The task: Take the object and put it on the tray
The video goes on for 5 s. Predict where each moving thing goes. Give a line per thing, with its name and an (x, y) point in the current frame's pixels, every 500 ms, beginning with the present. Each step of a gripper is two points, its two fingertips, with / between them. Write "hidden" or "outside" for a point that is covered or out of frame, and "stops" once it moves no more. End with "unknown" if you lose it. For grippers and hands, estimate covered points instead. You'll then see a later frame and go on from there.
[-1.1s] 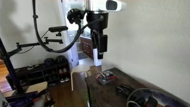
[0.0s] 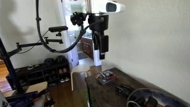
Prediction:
gripper: (102, 59)/(97, 51) (105, 66)/(101, 58) (104, 69)/(101, 61) (104, 70)/(101, 62) (107, 75)/(104, 66) (111, 81)/(110, 72) (112, 83)/(112, 74) (112, 84)/(112, 75) (113, 90)/(115, 81) (116, 96)/(119, 87) (117, 95)/(120, 87)

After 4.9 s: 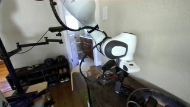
black stapler-like object: (123, 91) (123, 91) (123, 91) (123, 91) (123, 91) (122, 91) (123, 84) (130, 81) (138, 85) (146, 90) (152, 94)
gripper: (117, 95)/(120, 87) (118, 95)/(121, 87) (121, 95)/(123, 86) (122, 95)/(124, 87) (122, 96)/(124, 90) (122, 94)/(123, 90) (122, 88)/(123, 84) (129, 85)/(130, 80) (138, 88)/(139, 83) (146, 94)/(147, 88) (154, 101)/(154, 95)

